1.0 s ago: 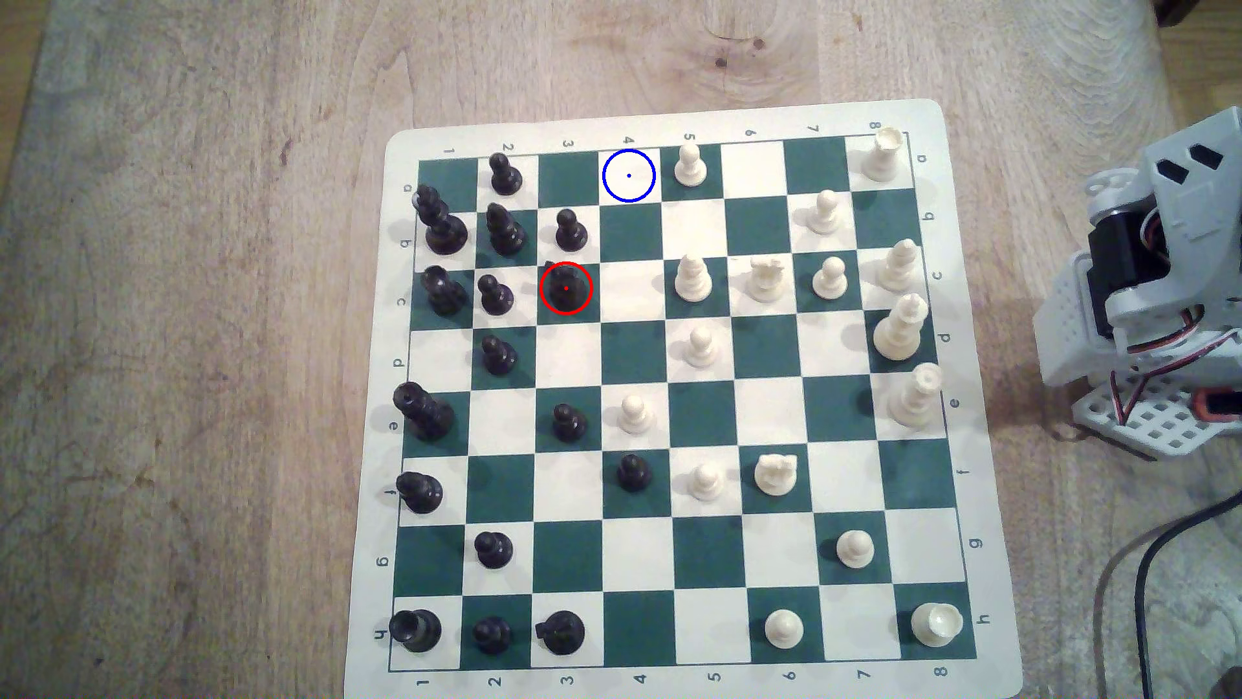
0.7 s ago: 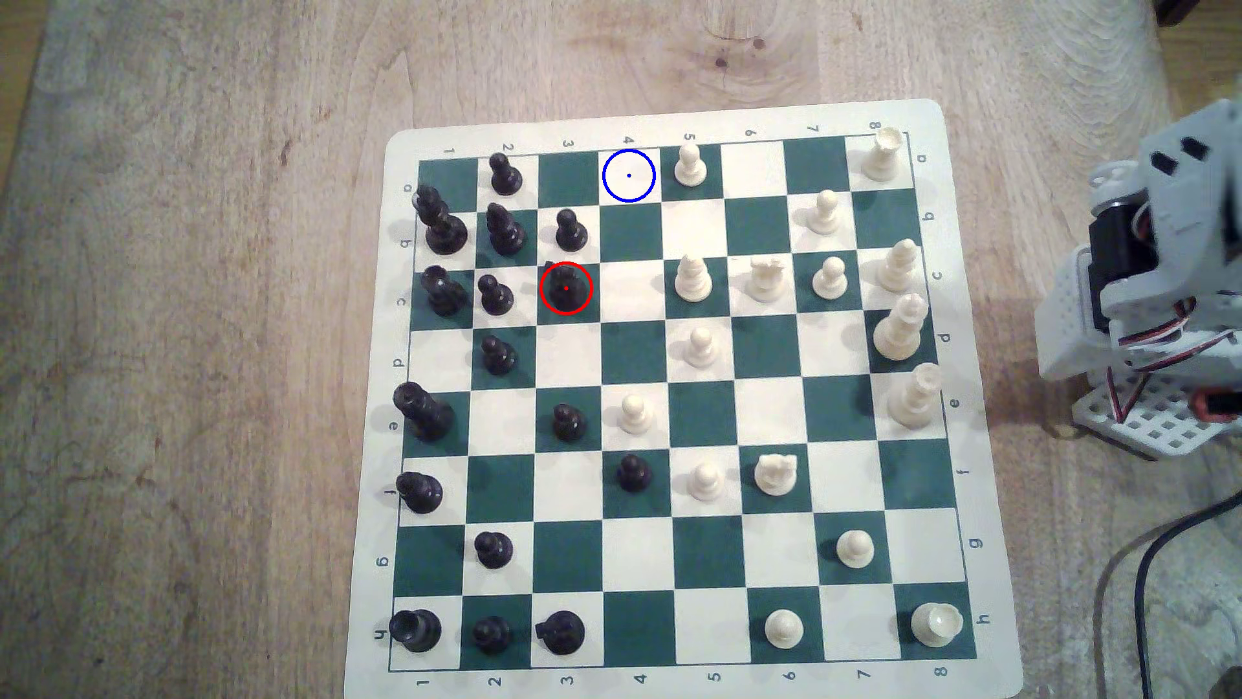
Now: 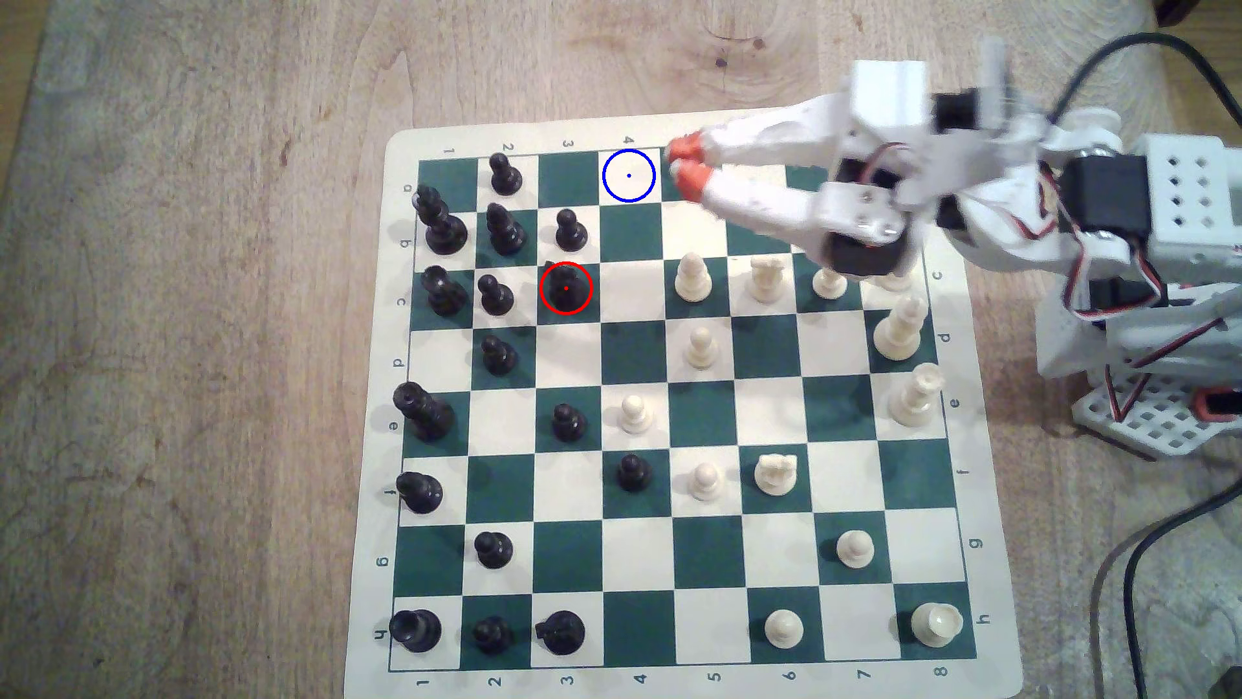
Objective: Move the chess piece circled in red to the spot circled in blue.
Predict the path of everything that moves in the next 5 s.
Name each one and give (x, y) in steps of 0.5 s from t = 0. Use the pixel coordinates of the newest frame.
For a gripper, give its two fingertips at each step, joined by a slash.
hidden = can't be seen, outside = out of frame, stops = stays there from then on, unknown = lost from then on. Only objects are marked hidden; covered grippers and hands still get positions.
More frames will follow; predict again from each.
black chess knight: (565, 285) (565, 285) (565, 285) (565, 285) (565, 285) (565, 285) (563, 282) (541, 243) (559, 205) (605, 168) (624, 162)
gripper: (661, 194)/(661, 193) (622, 205)/(622, 205) (596, 227)/(602, 202) (565, 272)/(571, 244) (565, 288)/(571, 261) (547, 291)/(552, 265) (545, 289)/(546, 284) (520, 278)/(520, 273) (564, 200)/(566, 194) (595, 143)/(597, 137) (605, 166)/(607, 161)

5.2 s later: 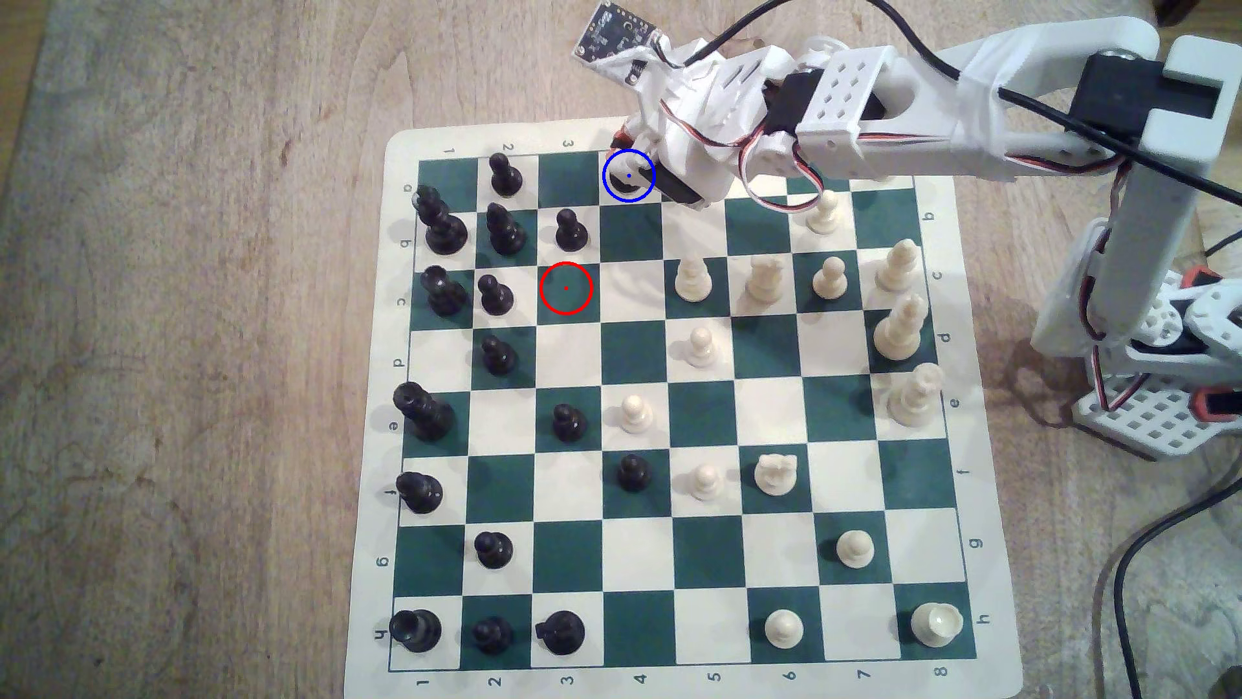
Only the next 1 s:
gripper: (606, 171)/(608, 166) (606, 173)/(616, 146) (625, 168)/(636, 136)

